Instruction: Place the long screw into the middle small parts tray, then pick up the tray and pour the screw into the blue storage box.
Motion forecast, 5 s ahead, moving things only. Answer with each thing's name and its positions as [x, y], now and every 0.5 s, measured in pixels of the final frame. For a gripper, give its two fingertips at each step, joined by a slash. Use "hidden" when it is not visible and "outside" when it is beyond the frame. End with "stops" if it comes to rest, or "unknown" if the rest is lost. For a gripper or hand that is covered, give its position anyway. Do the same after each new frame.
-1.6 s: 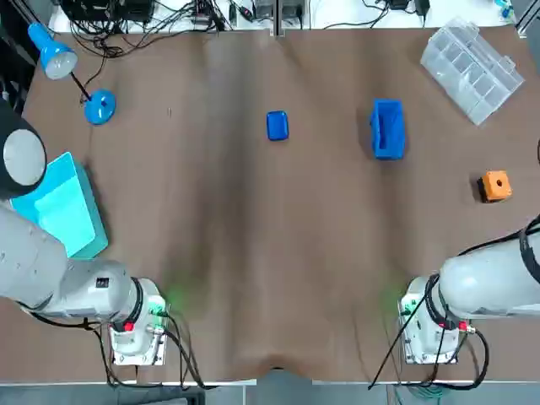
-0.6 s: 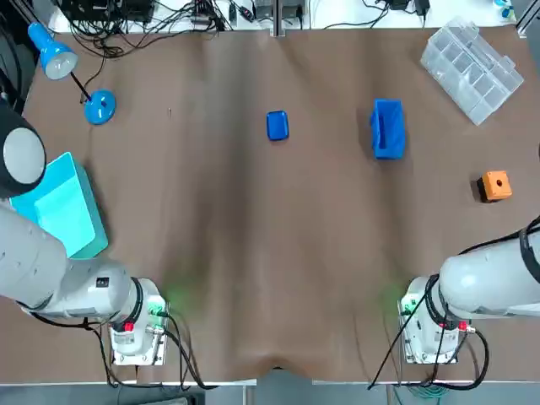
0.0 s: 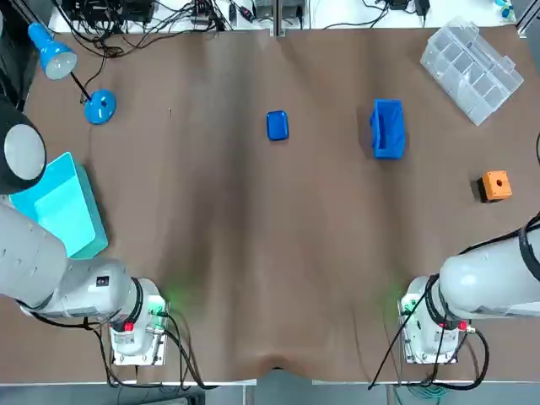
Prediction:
left gripper: outside outside outside [143, 91]/[166, 87] [150, 100]/[171, 97] [155, 108]/[175, 105] [158, 114]/[177, 110] [160, 119]/[178, 116] [162, 122]/[179, 118] [164, 120]/[177, 117] [166, 119]/[175, 117]

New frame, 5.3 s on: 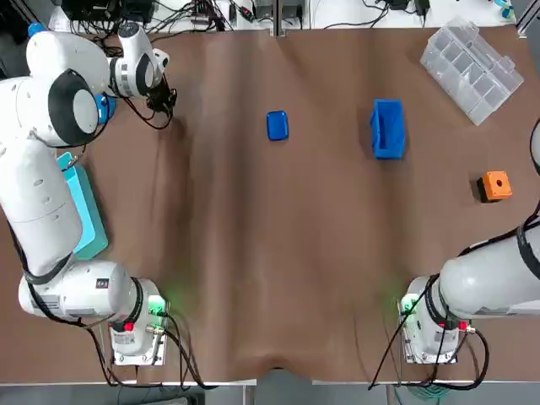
long screw: [170, 114] [169, 99] [192, 90] [227, 83] [248, 93] [266, 107] [272, 117] [273, 122] stops
left gripper: [169, 118]/[172, 117] [168, 102]/[171, 101] [192, 93]/[194, 92] [226, 86]/[228, 85] [247, 96]/[250, 95] [265, 109]/[267, 109] [271, 119]/[274, 118] [268, 120]/[277, 117] [240, 93]/[256, 90] [207, 61]/[229, 57] outside
right gripper: outside outside outside outside outside outside outside outside outside [352, 46]/[375, 46] [333, 63]/[353, 66]

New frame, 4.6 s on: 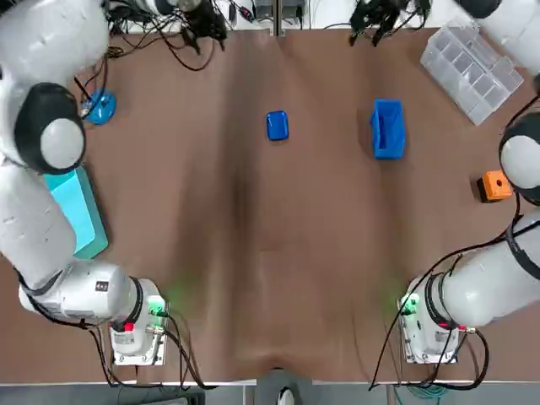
right gripper: [352, 46]/[375, 46] [328, 68]/[348, 71] [304, 90]/[322, 96] [284, 109]/[299, 117] [280, 115]/[293, 124] [278, 120]/[289, 129] [278, 120]/[288, 129] [278, 120]/[287, 127] [277, 124]/[286, 130] [279, 125]/[284, 129] [279, 125]/[283, 127]

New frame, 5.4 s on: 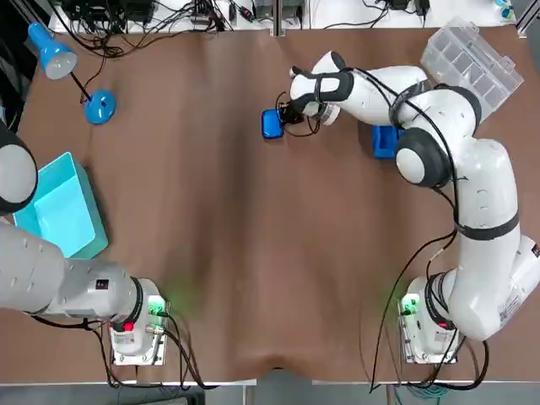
long screw: [269, 122] [274, 113] [288, 95] [326, 87] [366, 85] [393, 95] [404, 105] [405, 107] [402, 105] stops
small blue parts tray: [273, 124] [277, 114] [292, 95] [329, 87] [369, 84] [396, 94] [407, 104] [408, 106] [405, 103] stops
right gripper: [280, 124]/[283, 126] [284, 114]/[287, 116] [300, 96]/[302, 97] [337, 85]/[340, 87] [378, 81]/[381, 82] [404, 87]/[407, 89] [415, 95]/[417, 96] [415, 95]/[418, 96] [411, 91]/[413, 93] stops

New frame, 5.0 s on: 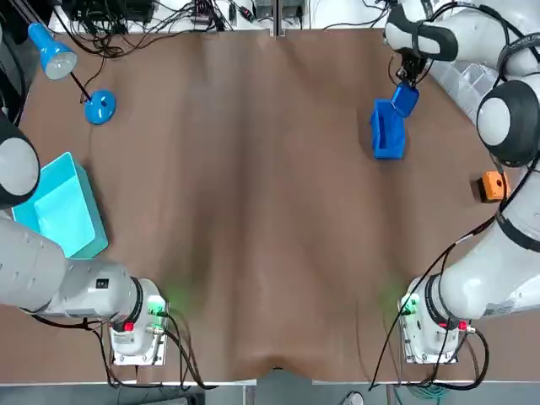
small blue parts tray: [405, 100] [403, 102] [402, 104] [402, 106] [402, 108] [402, 99] [364, 90] [324, 100] [286, 114] [255, 127] [255, 134]
right gripper: [410, 87]/[413, 89] [408, 89]/[411, 91] [407, 91]/[410, 93] [406, 93]/[409, 94] [405, 94]/[408, 96] [406, 85]/[408, 87] [372, 80]/[375, 82] [333, 93]/[335, 95] [294, 110]/[297, 112] [263, 125]/[266, 127] [262, 131]/[267, 134]

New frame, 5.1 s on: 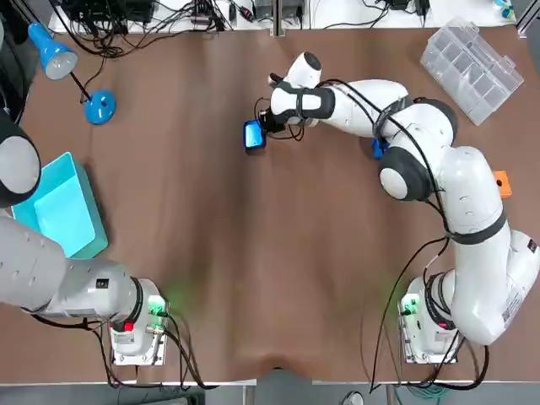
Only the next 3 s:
right gripper: [262, 132]/[267, 135] [261, 121]/[274, 127] [297, 91]/[316, 97] [358, 48]/[381, 52] [408, 13]/[437, 8] outside [468, 11]/[500, 4]

